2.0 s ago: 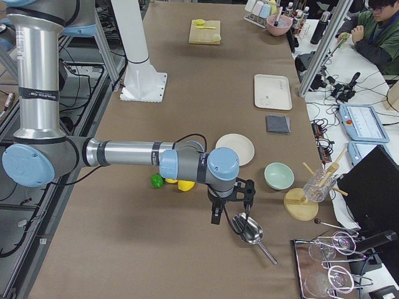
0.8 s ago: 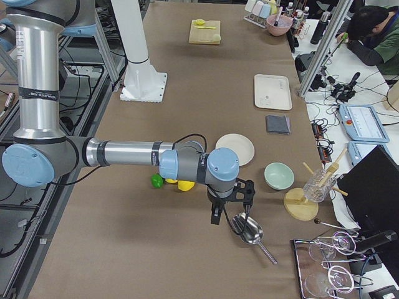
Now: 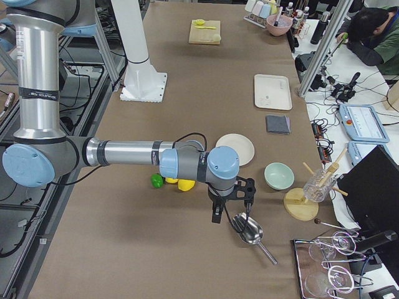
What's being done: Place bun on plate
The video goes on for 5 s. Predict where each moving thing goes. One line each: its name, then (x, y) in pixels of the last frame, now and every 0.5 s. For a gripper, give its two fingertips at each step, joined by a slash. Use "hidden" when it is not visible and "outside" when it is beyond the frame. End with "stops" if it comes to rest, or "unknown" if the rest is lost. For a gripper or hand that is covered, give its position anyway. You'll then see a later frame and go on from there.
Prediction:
robot's right gripper: (220, 194)/(217, 217) (220, 194)/(217, 217) (220, 194)/(217, 217) (222, 190)/(220, 213) (224, 184)/(222, 207) (226, 181)/(225, 203) (234, 171)/(237, 193) (236, 164)/(240, 184) (235, 157)/(238, 175) (233, 157)/(234, 173) (229, 160)/(231, 176)

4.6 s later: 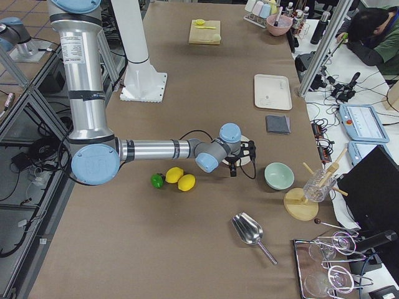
round cream plate: (235, 149) (234, 150) (232, 151) (235, 144) (236, 127) (232, 102) (227, 94) (222, 85) (219, 81) (217, 84) (216, 85)
robot's left gripper: outside outside outside outside outside outside/(229, 4) (227, 11)/(228, 16) (227, 13)/(227, 18) stops
robot's right gripper: (232, 157)/(233, 174) (229, 164)/(230, 176) (232, 168)/(232, 170) (236, 164)/(236, 165) (241, 140)/(241, 141) (231, 113)/(231, 114) (221, 92)/(221, 92) (217, 86)/(217, 87) (215, 89)/(215, 90) (213, 93)/(213, 94) (213, 91)/(212, 97)

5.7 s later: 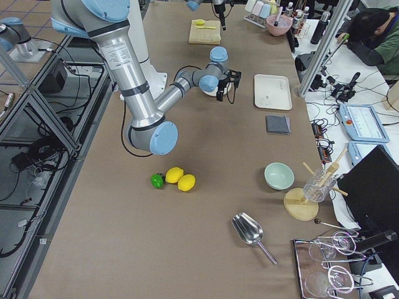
small pale bun: (216, 38) (216, 38) (216, 38) (216, 38) (216, 38) (216, 38) (217, 38) (218, 38) (223, 41) (228, 44) (228, 52)
robot's left gripper: (223, 25)/(224, 30) (220, 30)/(220, 36) (217, 31)/(217, 38) (216, 31)/(216, 38) (216, 33)/(216, 39) (216, 35)/(216, 39) (216, 36)/(216, 39) (217, 35)/(217, 37) (221, 36)/(221, 37) (230, 40)/(230, 42) (228, 51)/(229, 53)
robot's right gripper: (224, 88)/(221, 101) (228, 93)/(225, 106) (229, 95)/(226, 108) (229, 95)/(226, 108) (228, 95)/(226, 108) (228, 95)/(225, 108) (228, 95)/(225, 108) (228, 95)/(225, 108) (228, 93)/(225, 107) (230, 97)/(228, 110) (234, 115)/(233, 129)

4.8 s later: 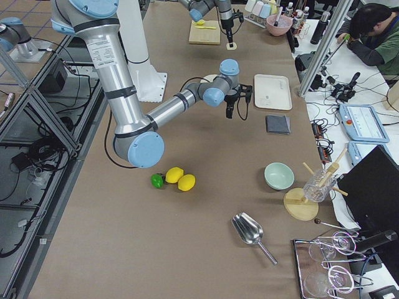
small pale bun: (231, 46) (225, 60) (220, 69) (217, 77) (213, 84) stops
robot's left gripper: (230, 45)/(231, 47) (224, 59)/(225, 61) (217, 72)/(217, 74) (212, 79)/(212, 81) (212, 83)/(213, 87) (213, 78)/(213, 85) (221, 64)/(222, 72) (229, 50)/(229, 58) (235, 31)/(235, 39) (244, 0)/(241, 7) outside
robot's right gripper: (233, 105)/(230, 118) (234, 132)/(234, 147) (231, 160)/(232, 178) (228, 171)/(230, 190) (229, 172)/(230, 191) (230, 174)/(231, 193) (237, 179)/(236, 200) (237, 185)/(236, 206) (236, 193)/(234, 214) (232, 197)/(230, 218) (233, 192)/(230, 213)

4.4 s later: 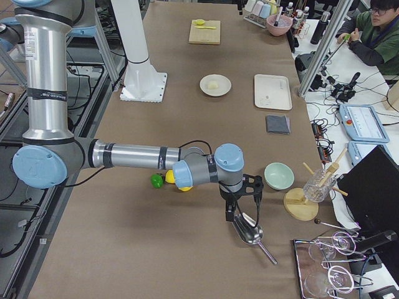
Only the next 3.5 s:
robot's left gripper: (242, 8)/(240, 15) outside outside outside stops
robot's right gripper: (233, 196)/(231, 218) (232, 196)/(229, 217) (236, 182)/(232, 203) stops

